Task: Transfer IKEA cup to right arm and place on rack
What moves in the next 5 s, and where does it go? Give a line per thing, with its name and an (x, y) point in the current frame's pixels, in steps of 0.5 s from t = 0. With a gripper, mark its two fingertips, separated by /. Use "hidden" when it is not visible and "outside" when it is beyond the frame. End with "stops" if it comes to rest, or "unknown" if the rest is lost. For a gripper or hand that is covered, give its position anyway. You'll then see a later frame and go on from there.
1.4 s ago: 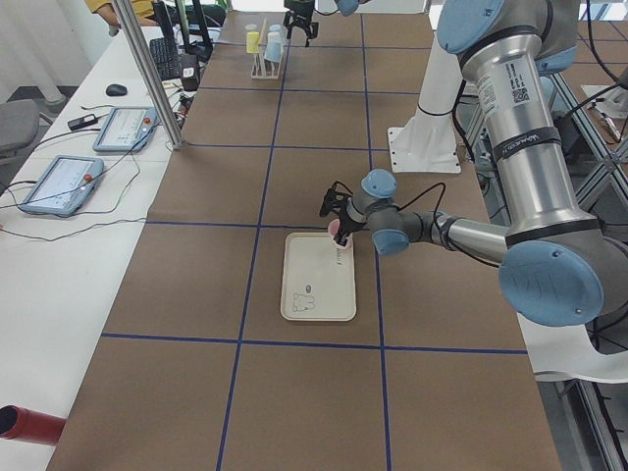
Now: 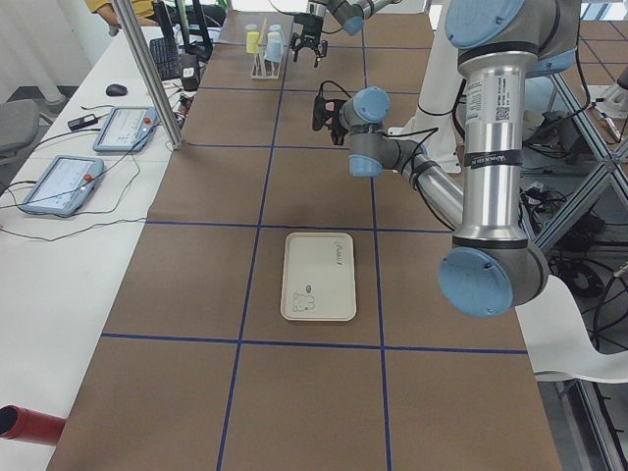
pink cup: (344, 115) (338, 97) (331, 78) (329, 71) (330, 77) (331, 80) (332, 83) (332, 83) (332, 83) (332, 83) (325, 82)
robot's left gripper: (330, 133)/(330, 132) (333, 85)/(333, 84) (332, 80)/(332, 79) (330, 87)/(330, 86) (332, 92)/(332, 91) (334, 94)/(334, 94) (334, 97)/(334, 96) (334, 97)/(334, 97) (334, 97)/(334, 96) (334, 96)/(334, 95) (334, 103)/(333, 84)
robot's right gripper: (316, 67)/(297, 62) (331, 81)/(310, 78) (346, 93)/(323, 90) (352, 95)/(329, 92) (353, 94)/(330, 91) stops

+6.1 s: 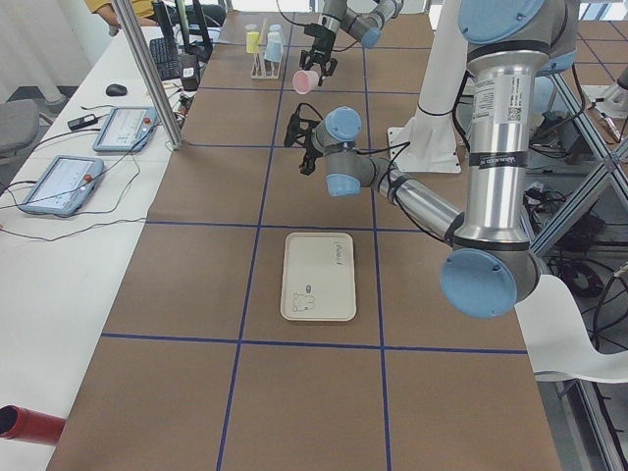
pink cup: (306, 80) (290, 67) (276, 53) (264, 40) (252, 27) (245, 23) (242, 28) (243, 30) (244, 33) (247, 39) (248, 43)
robot's left gripper: (301, 169)/(309, 143) (299, 191)/(311, 166) (298, 205)/(312, 181) stops
robot's right gripper: (318, 85)/(304, 80) (299, 65)/(286, 60) (281, 42)/(267, 34) (264, 19)/(251, 14) (256, 10)/(243, 9) (250, 14)/(238, 15) (248, 18)/(237, 19) (248, 19)/(237, 21) (250, 21)/(239, 23) (253, 23)/(242, 25) (254, 26)/(243, 28)

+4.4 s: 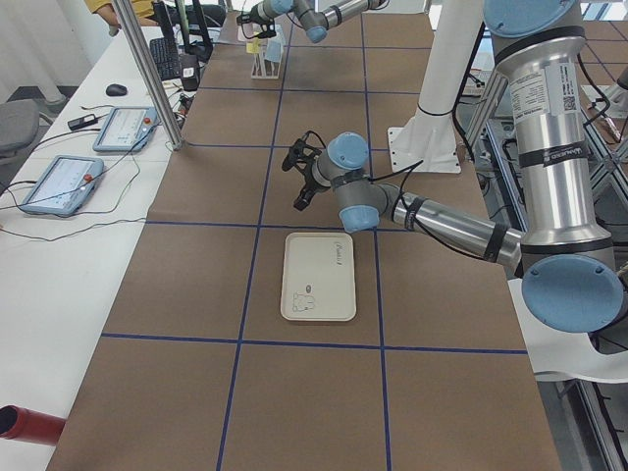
robot's left gripper: (298, 203)/(312, 179) (298, 203)/(312, 179) (298, 204)/(312, 179) (297, 204)/(312, 180) (297, 203)/(312, 179) (298, 202)/(313, 178) (298, 202)/(313, 178) (299, 204)/(313, 180) (295, 218)/(310, 194) (286, 272)/(306, 250) (298, 325)/(311, 296)
robot's right gripper: (252, 23)/(241, 24) (254, 25)/(243, 27) (254, 26)/(244, 29) (254, 26)/(243, 28) (257, 25)/(242, 28) (255, 16)/(239, 16) (268, 6)/outside outside (315, 5)/outside (327, 10)/outside (331, 10)/(329, 0)

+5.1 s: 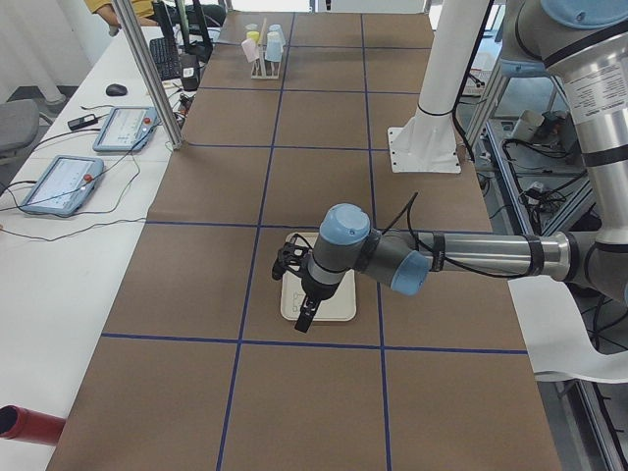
robot's left gripper: (300, 331)/(312, 301) (311, 353)/(322, 319) (319, 354)/(325, 318) (333, 359)/(337, 322) (329, 357)/(336, 322) (318, 352)/(327, 318) (317, 352)/(326, 318) (317, 353)/(326, 318) (321, 358)/(329, 323) (323, 363)/(331, 327) (324, 366)/(331, 330)

